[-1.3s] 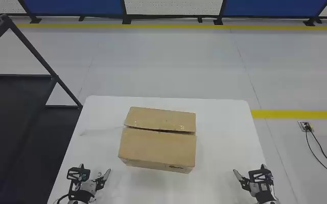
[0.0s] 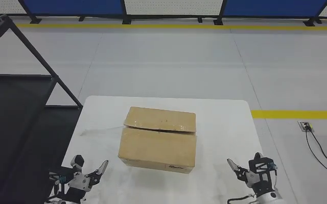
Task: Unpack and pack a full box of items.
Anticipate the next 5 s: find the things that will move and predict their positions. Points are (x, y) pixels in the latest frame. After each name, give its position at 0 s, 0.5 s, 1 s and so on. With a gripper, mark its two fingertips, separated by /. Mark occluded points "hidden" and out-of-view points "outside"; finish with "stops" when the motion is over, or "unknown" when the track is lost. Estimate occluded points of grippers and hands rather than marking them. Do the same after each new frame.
robot's left gripper: (76, 156)/(108, 162) (74, 153)/(106, 155) (88, 145)/(118, 149) (95, 143)/(125, 149) (98, 148)/(127, 155) (85, 150)/(114, 154) (87, 150)/(117, 157) (89, 148)/(118, 161) (108, 159)/(132, 183) (110, 156)/(134, 177) (109, 157)/(134, 177)
robot's right gripper: (227, 160)/(259, 155) (223, 160)/(254, 153) (213, 159)/(234, 147) (209, 159)/(225, 146) (209, 158)/(215, 144) (196, 151)/(203, 141) (204, 168)/(199, 150) (206, 202)/(199, 169) outside/(201, 183) (210, 200)/(202, 172) (205, 195)/(197, 169)

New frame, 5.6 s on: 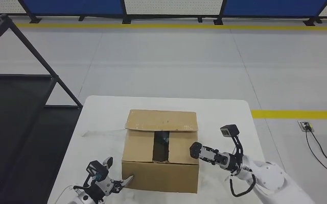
robot's left gripper: (109, 157)/(134, 177) (109, 157)/(134, 178) (106, 158)/(131, 177) (103, 158)/(129, 177) (102, 158)/(128, 176) (94, 161)/(121, 178) (96, 161)/(123, 179) (89, 159)/(117, 175) (71, 159)/(101, 170) stops
robot's right gripper: (201, 152)/(191, 148) (196, 126)/(190, 139) (199, 107)/(190, 123) (198, 96)/(188, 113) (187, 88)/(178, 107) (182, 79)/(179, 100) (179, 83)/(181, 105) (169, 86)/(167, 106) (155, 112)/(163, 130) (144, 114)/(154, 132) (139, 99)/(141, 122)

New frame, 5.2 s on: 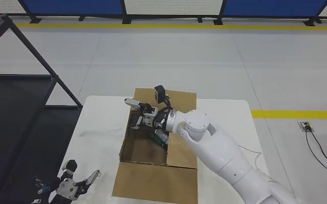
robot's left gripper: (70, 160)/(99, 172) (67, 162)/(96, 170) (66, 158)/(95, 165) (66, 154)/(97, 158) (70, 149)/(101, 150) (73, 150)/(104, 151) (75, 152)/(106, 153) (74, 151)/(104, 153) (60, 147)/(92, 151) (79, 142)/(112, 159) (115, 144)/(144, 165)
robot's right gripper: (127, 99)/(132, 122) (111, 100)/(121, 122) (110, 103)/(119, 124) (106, 106)/(117, 127) (107, 103)/(115, 123) (127, 97)/(126, 116) (130, 99)/(129, 118) (131, 101)/(130, 120) (135, 101)/(133, 119) (159, 103)/(153, 118) (180, 109)/(171, 122)

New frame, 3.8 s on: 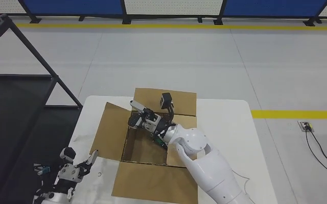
robot's left gripper: (67, 149)/(98, 151) (61, 144)/(94, 155) (115, 144)/(144, 165) (117, 144)/(145, 161) (152, 140)/(176, 152) (156, 140)/(178, 147) (172, 138)/(189, 138) (183, 133)/(203, 139) (198, 127)/(222, 135) (210, 132)/(234, 139) (199, 121)/(221, 128)
robot's right gripper: (133, 101)/(131, 120) (145, 101)/(142, 118) (180, 109)/(171, 122) (181, 110)/(171, 122) (204, 136)/(191, 137) (207, 142)/(193, 140) (225, 160)/(206, 152) (219, 169)/(202, 157) (232, 180)/(213, 163) (241, 183)/(220, 163) (225, 153)/(219, 151)

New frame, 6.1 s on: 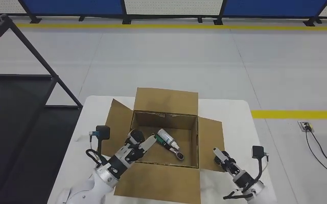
robot's left gripper: (139, 132)/(155, 138) (103, 129)/(103, 130) (76, 142)/(56, 147) (76, 143)/(55, 148) (68, 143)/(41, 147) (67, 143)/(38, 148) (67, 143)/(41, 147) (69, 143)/(46, 148) (71, 143)/(48, 149) stops
robot's right gripper: (215, 149)/(219, 155) (193, 152)/(208, 145) (146, 162)/(174, 138) (143, 156)/(171, 134) (149, 141)/(174, 125) (158, 140)/(177, 129) (158, 139)/(173, 128) (154, 142)/(176, 125) (161, 143)/(174, 129) (167, 141)/(173, 134) (167, 139)/(174, 132)

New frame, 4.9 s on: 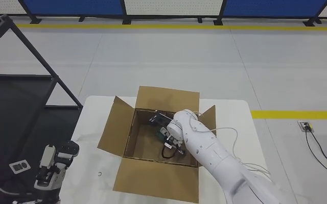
small white bottle: (171, 137) (173, 137) hidden hidden (190, 125) (230, 134) (240, 143) (238, 144) (237, 145) stops
robot's left gripper: (72, 142)/(49, 147) (72, 143)/(49, 148) (71, 144)/(49, 150) (77, 142)/(55, 148) (86, 141)/(67, 145) (100, 138)/(85, 141) (99, 136)/(85, 139) (96, 135)/(83, 138) (99, 134)/(87, 136) stops
robot's right gripper: (166, 139)/(173, 132) (169, 140)/(176, 133) (166, 139)/(172, 133) (162, 136)/(169, 129) (173, 129)/(184, 123) (221, 132)/(233, 132) (233, 142)/(244, 144) (230, 143)/(239, 145) (231, 148)/(240, 150) (230, 148)/(244, 151) (231, 144)/(258, 149)

